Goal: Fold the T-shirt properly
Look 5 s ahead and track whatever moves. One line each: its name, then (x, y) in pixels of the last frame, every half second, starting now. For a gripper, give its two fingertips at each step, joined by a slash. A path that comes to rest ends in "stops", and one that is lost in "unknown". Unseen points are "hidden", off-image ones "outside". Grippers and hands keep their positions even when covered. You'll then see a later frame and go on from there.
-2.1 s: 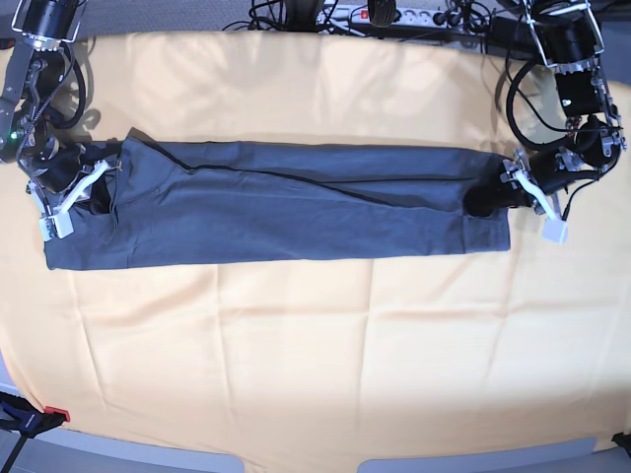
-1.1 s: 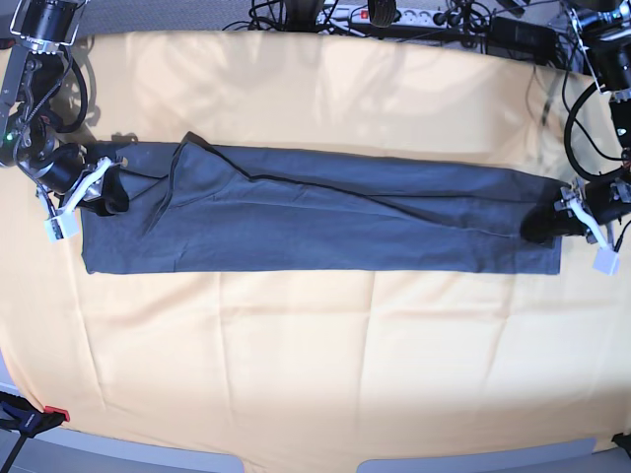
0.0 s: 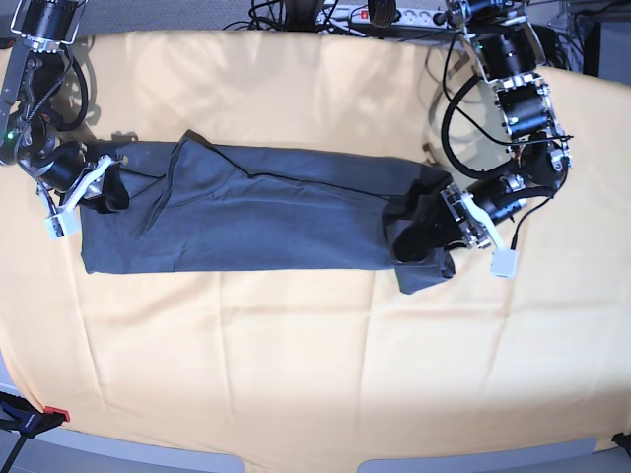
dark blue T-shirt: (264, 211) (249, 211) (248, 210) (248, 210) (248, 210) (248, 210) (248, 210) (232, 213) (205, 217) (183, 222) (236, 224)
robot's left gripper: (404, 257)/(402, 256) (340, 246)/(338, 245) (329, 253)/(320, 239) (321, 212)/(321, 212) (324, 210)/(324, 210) (382, 209)/(382, 209) (401, 213)/(401, 213) (402, 213)/(402, 213) (440, 243)/(440, 243) (484, 224)/(483, 224) (481, 212)/(481, 212)
robot's right gripper: (128, 212)/(117, 215) (128, 212)/(117, 215) (128, 212)/(117, 215) (128, 227)/(117, 229) (127, 233)/(116, 236) (121, 246)/(109, 249) (102, 214)/(81, 209) (129, 215)/(118, 211) (87, 228)/(84, 228) (63, 282)/(59, 283) (232, 251)/(228, 254)

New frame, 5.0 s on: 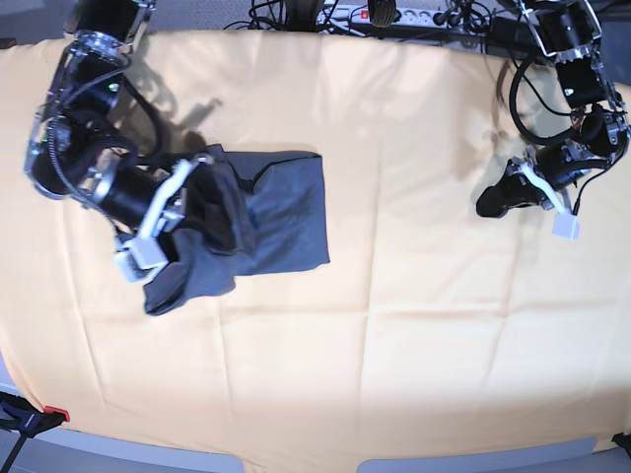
dark blue T-shirt: (235, 224) (262, 224) (273, 216) (284, 209) (289, 205) (285, 208) (280, 220) (280, 220) (287, 217) (297, 214) (305, 202)
robot's left gripper: (481, 212)/(481, 212) (480, 206)/(480, 206) (485, 207)/(485, 207) (491, 221)/(491, 221) (364, 155)/(363, 155) (345, 144)/(345, 143) (345, 223)/(345, 223) (333, 287)/(333, 287) (414, 320)/(414, 320) (493, 327)/(492, 327) (479, 299)/(479, 299)
robot's right gripper: (223, 251)/(219, 255) (328, 229)/(322, 235) (363, 233)/(335, 283) (260, 293)/(259, 294) (245, 304)/(244, 305) (226, 273)/(225, 275) (224, 237)/(223, 238) (209, 164)/(208, 165) (180, 168)/(178, 169) (242, 171)/(241, 172) (234, 159)/(233, 160)

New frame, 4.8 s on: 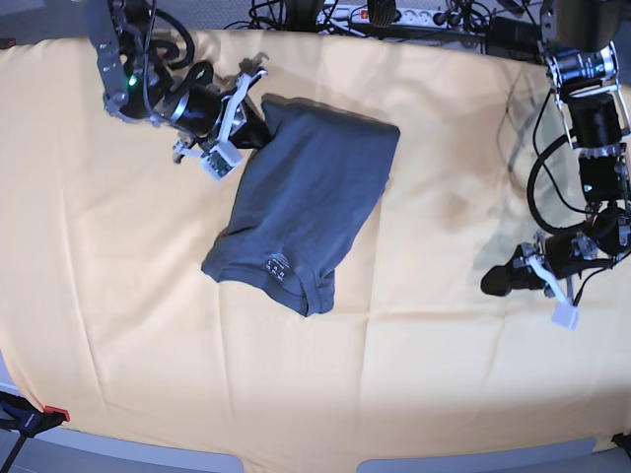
dark blue T-shirt: (305, 202) (305, 202) (305, 202) (305, 202) (305, 202) (289, 203) (278, 204) stops
robot's left gripper: (485, 293)/(484, 293) (485, 309)/(485, 309) (496, 288)/(496, 288) (419, 178)/(419, 178) (421, 170)/(420, 170) (351, 140)/(350, 140) (309, 132)/(309, 132) (351, 185)/(351, 185) (321, 225)/(321, 225) (338, 269)/(337, 269) (384, 286)/(384, 286)
robot's right gripper: (278, 130)/(277, 132) (220, 198)/(218, 199) (275, 171)/(274, 172) (149, 238)/(147, 238) (151, 235)/(150, 236) (158, 234)/(156, 235) (186, 215)/(185, 216) (215, 171)/(214, 172) (220, 149)/(219, 150) (221, 148)/(220, 149) (214, 164)/(212, 165)

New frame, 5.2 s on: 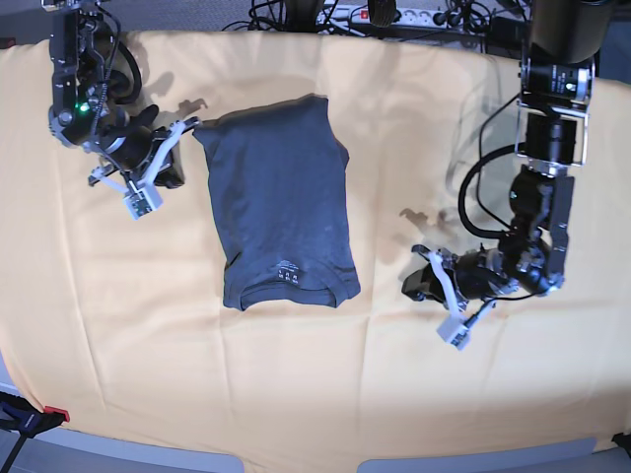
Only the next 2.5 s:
robot's left gripper: (405, 289)/(405, 289) (427, 259)/(427, 259) (453, 133)/(453, 133) outside outside outside
robot's right gripper: (188, 186)/(187, 187) (138, 188)/(137, 188) (83, 86)/(82, 87) outside outside outside

